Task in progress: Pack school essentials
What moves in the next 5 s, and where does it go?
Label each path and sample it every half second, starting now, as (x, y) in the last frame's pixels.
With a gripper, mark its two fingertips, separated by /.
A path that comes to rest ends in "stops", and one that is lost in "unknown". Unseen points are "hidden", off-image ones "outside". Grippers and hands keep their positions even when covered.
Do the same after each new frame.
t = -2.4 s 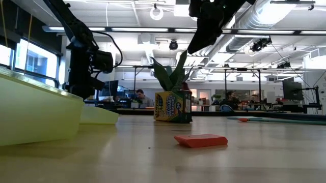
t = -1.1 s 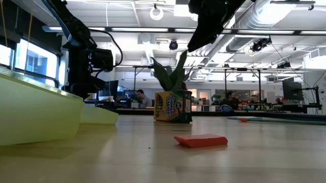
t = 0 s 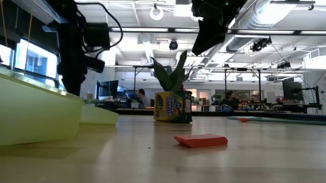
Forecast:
green-handled scissors: (92, 102) (78, 83) (47, 59) (29, 54) (27, 55) (25, 57) hidden hidden hidden hidden hidden
translucent yellow-green pencil case: (46, 111) (46, 111) (46, 111) (46, 111) (46, 111) (46, 111) (46, 112) (45, 119) stops
robot's left gripper: (78, 97)/(78, 97) (62, 86)/(61, 86) (28, 53)/(27, 53) outside outside outside outside outside outside (33, 40)/(22, 36) (68, 53)/(66, 52)
robot's right gripper: (193, 53)/(196, 55) (194, 53)/(196, 55) (198, 56)/(202, 59) (199, 57)/(202, 59) (199, 57)/(203, 59) (201, 55)/(204, 58) (202, 55)/(205, 58) (204, 55)/(207, 58) (213, 58)/(216, 60) (229, 64)/(230, 63) (239, 74)/(239, 72)

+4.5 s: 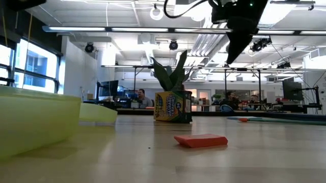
teal pencil with orange eraser cap: (283, 121) (283, 121) (283, 121) (283, 121) (283, 121) (283, 121) (282, 118) (281, 113) (280, 108) (275, 90) (254, 60)
robot's left gripper: (33, 40)/(22, 36) (68, 53)/(66, 52) (81, 49)/(80, 47) (80, 50)/(79, 48) (80, 50)/(79, 48) (80, 50)/(79, 48) (80, 50)/(80, 48) (80, 50)/(78, 48) (79, 51)/(76, 47) (78, 49)/(75, 44) (93, 23)/(87, 12)
robot's right gripper: (229, 64)/(230, 63) (239, 74)/(239, 72) (240, 95)/(240, 95) (242, 108)/(242, 108) (239, 116)/(240, 116) (244, 122)/(245, 121) (244, 122)/(244, 122) (244, 119)/(244, 119) (242, 107)/(242, 107) (226, 78)/(226, 78) (207, 15)/(207, 16)

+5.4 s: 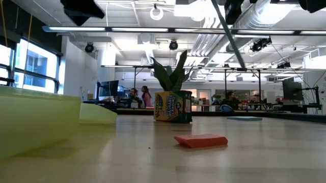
teal pencil with orange eraser cap: (227, 32) (198, 25) (177, 18) (167, 11) (167, 11) (164, 14) (117, 13) (58, 11) (26, 6) (29, 15) (25, 35)
robot's left gripper: (111, 21)/(105, 10) (150, 17)/(149, 7) (164, 8)/outside outside outside outside (157, 19)/(157, 18) (114, 27)/(113, 26) (14, 41)/(13, 39) outside outside

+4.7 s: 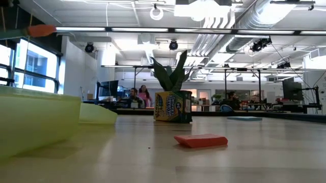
teal pencil with orange eraser cap: (27, 32) (24, 38) hidden hidden hidden hidden hidden hidden hidden hidden hidden
robot's left gripper: outside outside outside outside (32, 27)/(26, 21) (59, 44)/(58, 41) (58, 49)/(57, 46) stops
robot's right gripper: outside outside outside outside outside outside/(178, 0) (192, 31)/(180, 46) (216, 93)/(196, 96) (222, 132)/(198, 127) (225, 155)/(203, 147) (224, 169)/(210, 161)

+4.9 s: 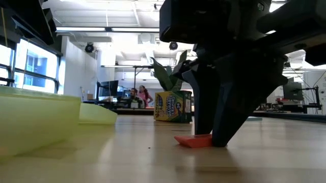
red eraser: (201, 141) (201, 141) (201, 141) (180, 107) (113, 30) hidden (37, 57) (32, 77) hidden hidden hidden
robot's right gripper: (224, 169)/(210, 161) (223, 168)/(212, 162) (220, 153)/(211, 150) (201, 126)/(193, 125) (114, 25)/(112, 33) outside (39, 48)/(45, 54) (37, 91)/(44, 93) (34, 91)/(49, 98) (50, 63)/(64, 74) (77, 30)/(86, 42)

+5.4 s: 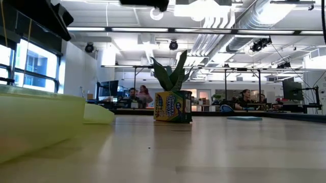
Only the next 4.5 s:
robot's left gripper: (76, 41)/(74, 40) (79, 35)/(76, 32) (74, 30)/(71, 26) (74, 47)/(71, 44) stops
robot's right gripper: outside/(121, 2) outside outside outside (230, 14)/(230, 17) (229, 50)/(234, 52) (229, 73)/(236, 74) (235, 91)/(243, 91) (233, 101)/(246, 99) (231, 101)/(248, 100)

